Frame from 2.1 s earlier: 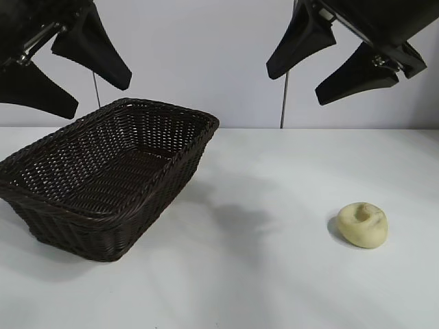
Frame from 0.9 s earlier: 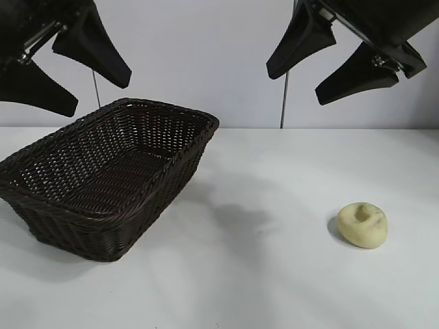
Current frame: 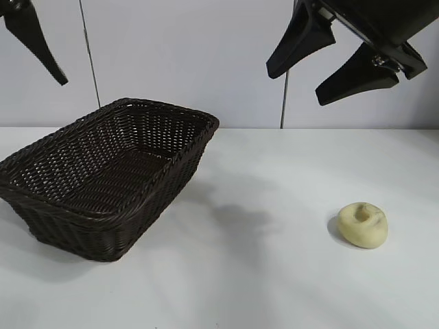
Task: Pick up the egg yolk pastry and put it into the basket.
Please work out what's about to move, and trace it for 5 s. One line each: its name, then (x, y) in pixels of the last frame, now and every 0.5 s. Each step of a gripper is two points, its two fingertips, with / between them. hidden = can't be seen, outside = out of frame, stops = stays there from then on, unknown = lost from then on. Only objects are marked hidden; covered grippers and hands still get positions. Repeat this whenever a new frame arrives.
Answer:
dark wicker basket: (107, 177) (107, 177) (107, 177) (107, 177) (112, 177) (126, 179) (139, 178) (137, 160) (157, 159) (176, 169) (181, 191)
left gripper: (64, 84)/(0, 106) (45, 104)/(0, 135) (46, 140)/(1, 179) (69, 182)/(11, 237) (75, 207)/(32, 250) (62, 213)/(51, 227) (69, 202)/(58, 217) (54, 174)/(43, 188) (66, 166)/(54, 174) (83, 161)/(68, 165) (91, 178)/(77, 181)

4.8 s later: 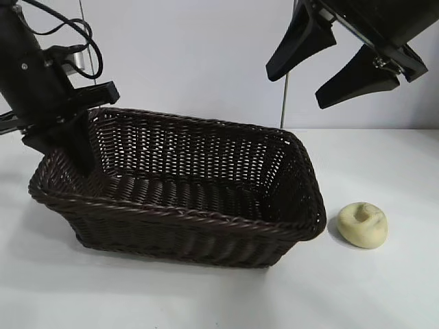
dark wicker basket: (180, 188) (184, 197) (182, 199) stops
left gripper: (89, 173)/(75, 177) (93, 187)/(79, 189) (80, 160)/(44, 162) (64, 134)/(11, 136) (8, 130)/(0, 133) outside outside outside outside outside outside
right gripper: (270, 77)/(319, 105) (270, 78)/(319, 106) (270, 78)/(319, 106) (270, 78)/(319, 106) (270, 78)/(319, 106) (270, 78)/(319, 106) (270, 78)/(319, 106) (270, 79)/(319, 108) (270, 80)/(320, 109) (270, 82)/(321, 111) (281, 94)/(334, 120)

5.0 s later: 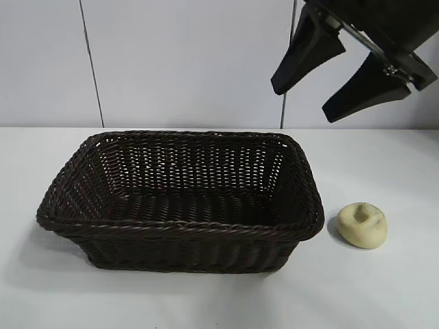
pale yellow egg yolk pastry: (362, 225) (362, 225) (362, 225) (362, 225) (367, 202) (378, 154) (380, 114) (297, 109) (224, 112) (191, 159) (185, 202)
right gripper: (276, 92)/(328, 119) (346, 118)/(404, 132) (360, 145)/(417, 156) (341, 203)/(393, 215) (344, 196)/(391, 205) (360, 151)/(397, 151) (365, 113)/(395, 106) (283, 107)/(314, 100) (211, 110)/(241, 104) (181, 159)/(209, 152) (170, 194)/(210, 193)

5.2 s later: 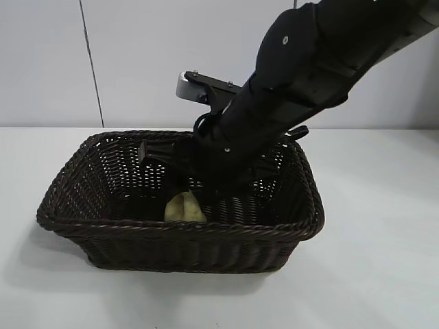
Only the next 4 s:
right gripper: (167, 199)/(214, 201) (163, 184)/(217, 190) (168, 140)/(228, 147) (255, 142)/(312, 148) (346, 132)/(402, 134) (375, 129)/(431, 132) outside outside outside

